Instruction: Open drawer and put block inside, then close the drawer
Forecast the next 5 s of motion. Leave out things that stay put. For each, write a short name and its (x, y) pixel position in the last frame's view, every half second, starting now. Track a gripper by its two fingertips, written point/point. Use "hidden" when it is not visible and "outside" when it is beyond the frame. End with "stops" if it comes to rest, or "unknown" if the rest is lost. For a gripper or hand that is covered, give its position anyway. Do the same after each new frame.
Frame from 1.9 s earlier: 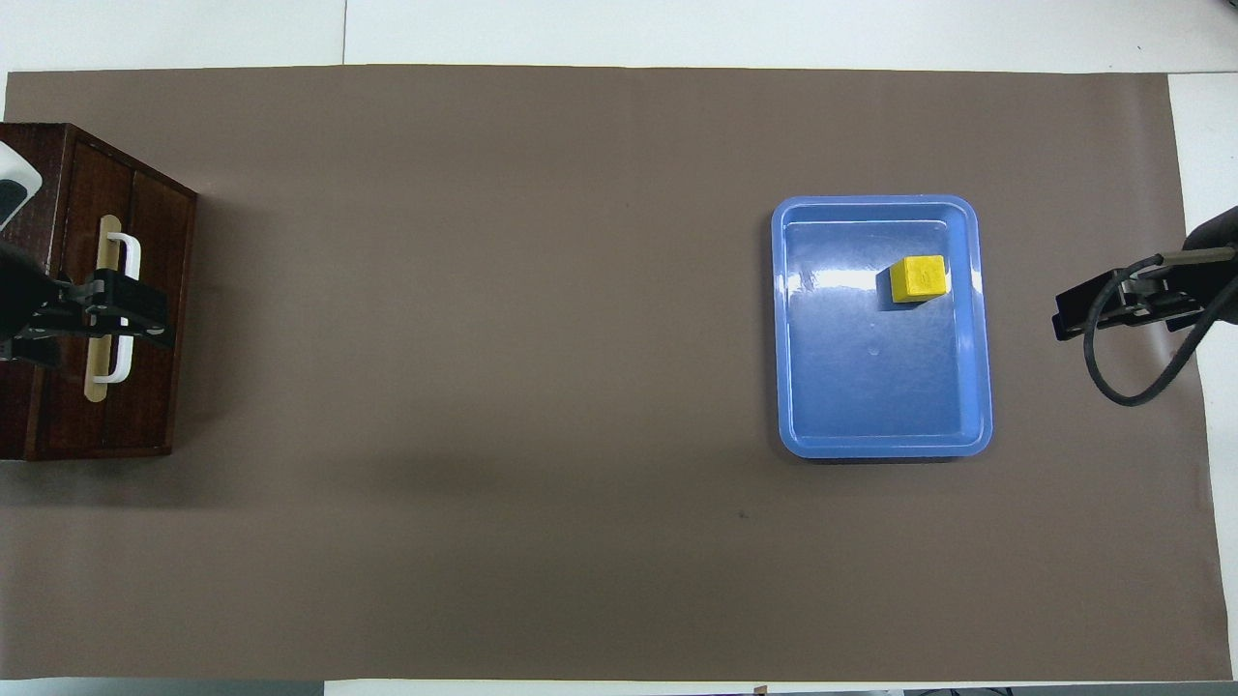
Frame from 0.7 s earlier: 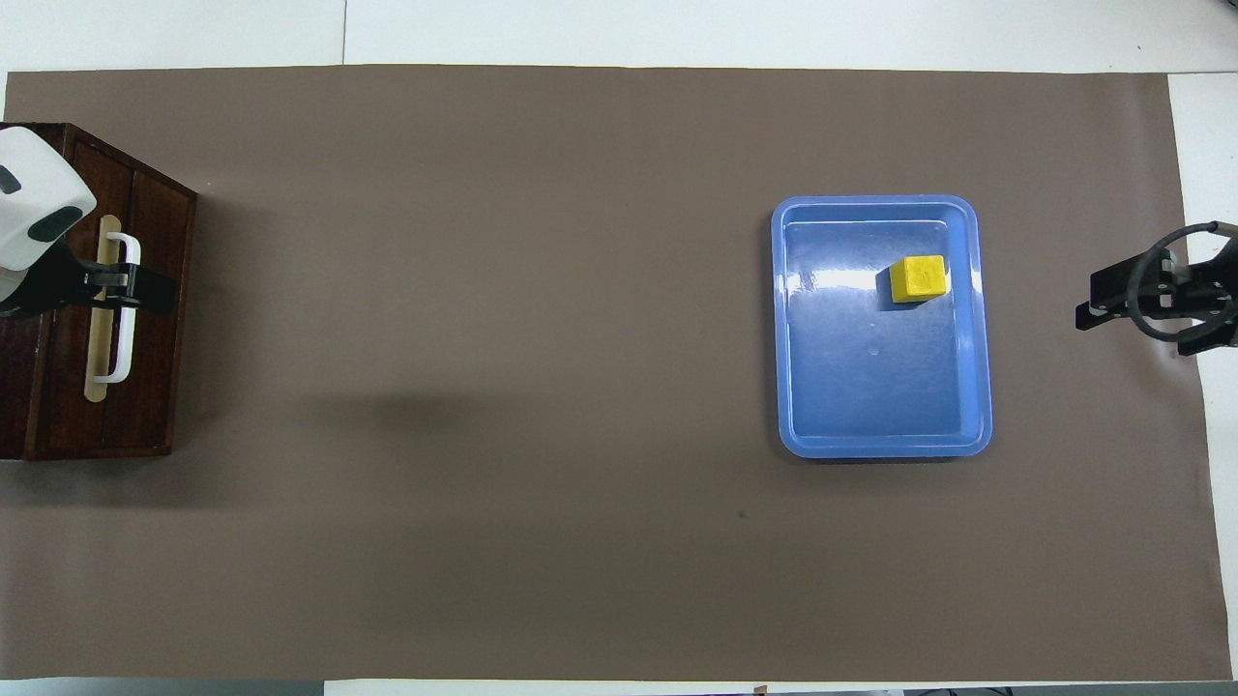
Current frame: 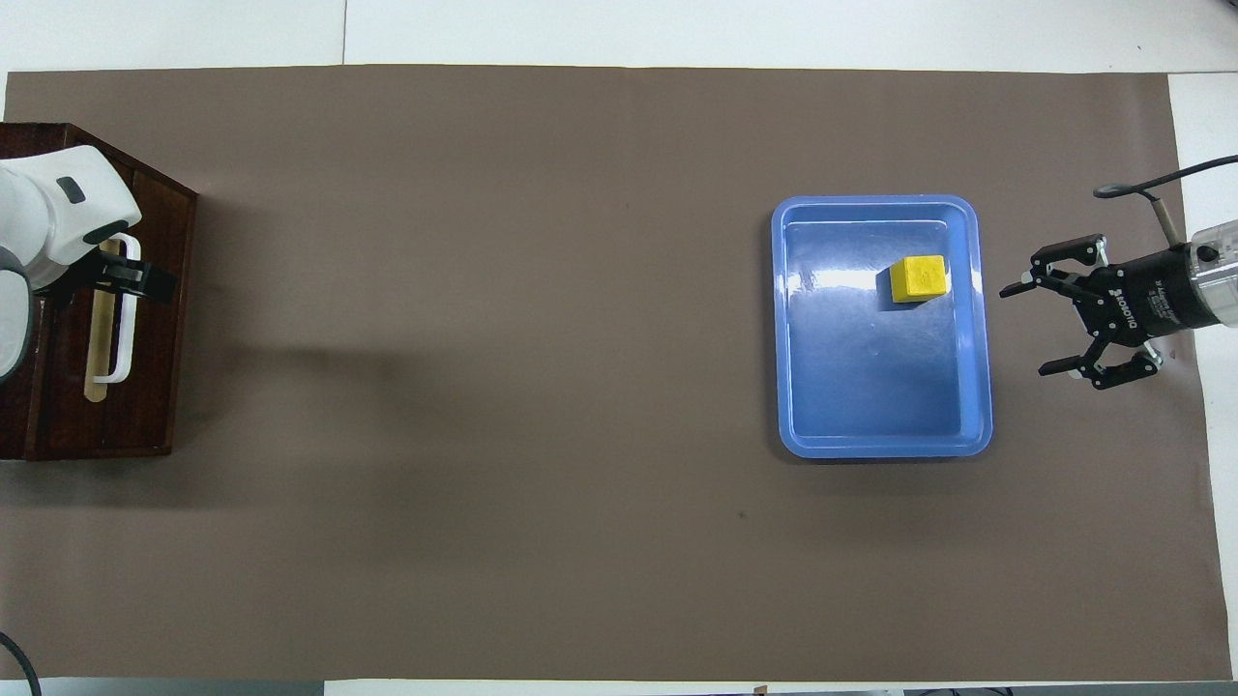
yellow block: (919, 278) (919, 278) (919, 278) (919, 278) (919, 278) (919, 278) (919, 278) (914, 274) (885, 253) (857, 234) (857, 234)
wooden drawer with white handle: (15, 298) (15, 298) (15, 298) (15, 298) (107, 298) (157, 298) stops
robot's left gripper: (152, 289)/(55, 268) (178, 294)/(89, 273) (190, 290)/(103, 265) (198, 297)/(115, 270) (280, 291)/(198, 275) (368, 295)/(287, 284) (276, 231)/(181, 243) (179, 224)/(90, 253) (279, 213)/(205, 263) (332, 215)/(288, 287) (487, 227)/(472, 312)
robot's right gripper: (1039, 365)/(1003, 295) (997, 342)/(977, 271) (966, 324)/(946, 257) (952, 310)/(932, 245) (951, 308)/(931, 243) (945, 308)/(924, 244) (940, 306)/(922, 249) (931, 296)/(919, 258) (899, 261)/(886, 219) (873, 254)/(859, 211) (873, 254)/(860, 211)

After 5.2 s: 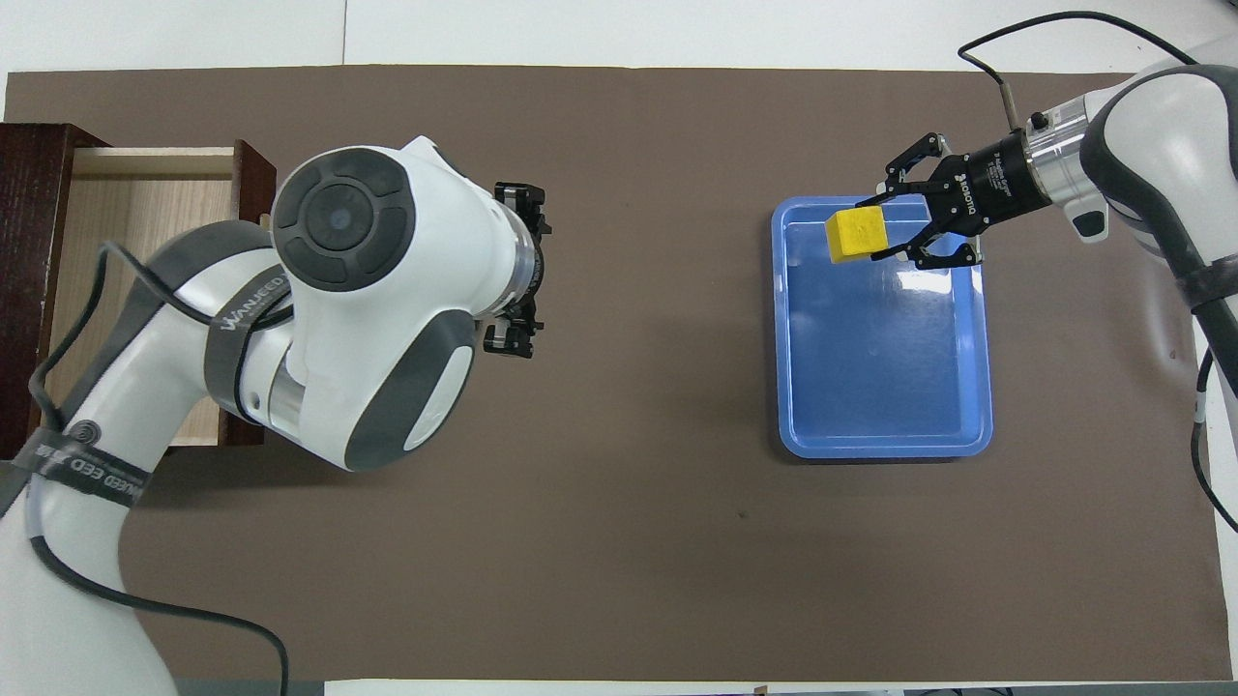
yellow block: (857, 234) (871, 236) (880, 244) (872, 242) (838, 239) (720, 243) (662, 246) (659, 248) (649, 252) (598, 257) (317, 240)
robot's left gripper: (539, 231)/(532, 318) (623, 236)/(631, 317) (630, 237)/(643, 315) (621, 232)/(634, 310) (620, 233)/(634, 310) (630, 226)/(644, 303) (639, 219)/(654, 296) (642, 235)/(651, 281) (640, 240)/(648, 286) (517, 232)/(511, 282) (324, 219)/(299, 265)
robot's right gripper: (873, 253)/(859, 210) (890, 257)/(876, 215) (898, 263)/(884, 221) (888, 262)/(874, 220) (768, 255)/(755, 211) (689, 268)/(678, 223) (680, 268)/(669, 223) (680, 271)/(668, 226) (686, 279)/(669, 205) (722, 267)/(706, 187) (892, 271)/(852, 191)

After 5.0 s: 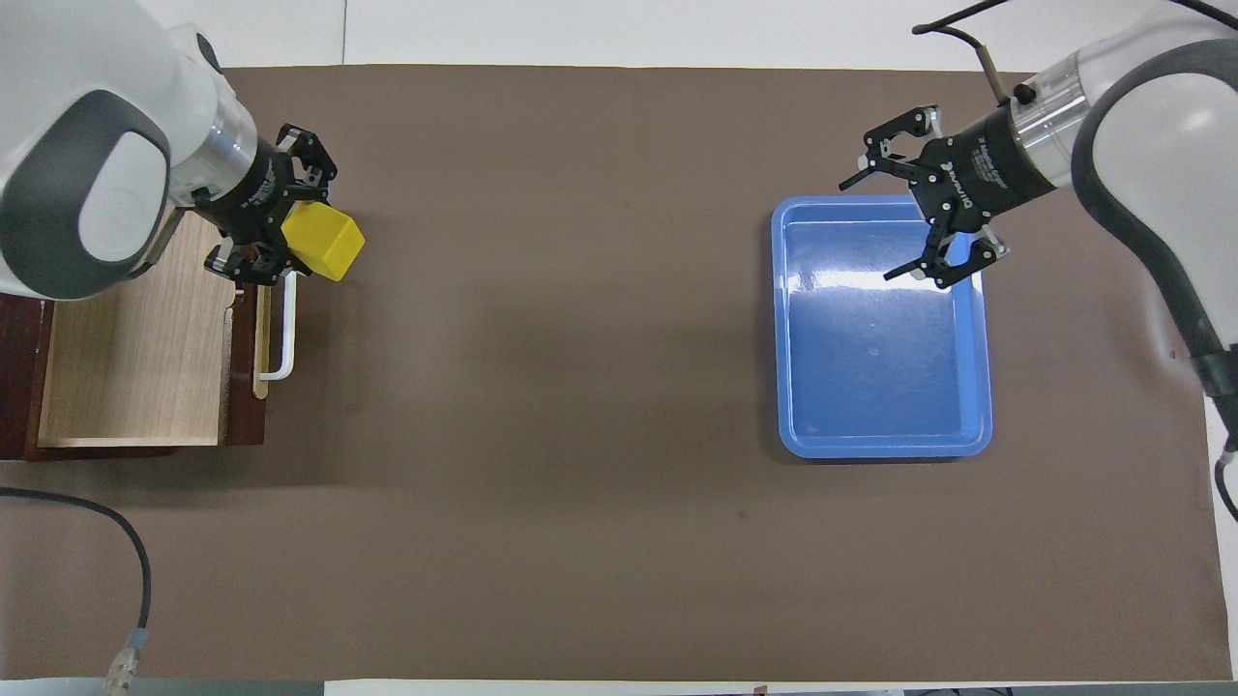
yellow block: (323, 240) (159, 245) (146, 289) (153, 306) (158, 319) (157, 321) hidden hidden hidden hidden hidden
wooden drawer with white handle: (157, 298) (157, 298) (157, 298) (157, 298) (155, 298) (116, 300) (47, 298) (23, 298) stops
robot's left gripper: (330, 219)/(306, 265) (175, 223)/(145, 266) (157, 266)/(131, 309) (166, 278)/(133, 335) (297, 247)/(263, 323) (244, 251)/(213, 324) (122, 251)/(80, 322) (147, 254)/(64, 313) (139, 316)/(27, 343) (144, 318)/(35, 338) (133, 329)/(22, 343)
robot's right gripper: (884, 269)/(846, 189) (1078, 295)/(999, 249) (1201, 299)/(1100, 284) outside/(1143, 332) (1230, 287)/(1121, 297) (1226, 319)/(1121, 325) (1232, 334)/(1126, 339) outside/(1134, 337) (1230, 299)/(1125, 302) stops

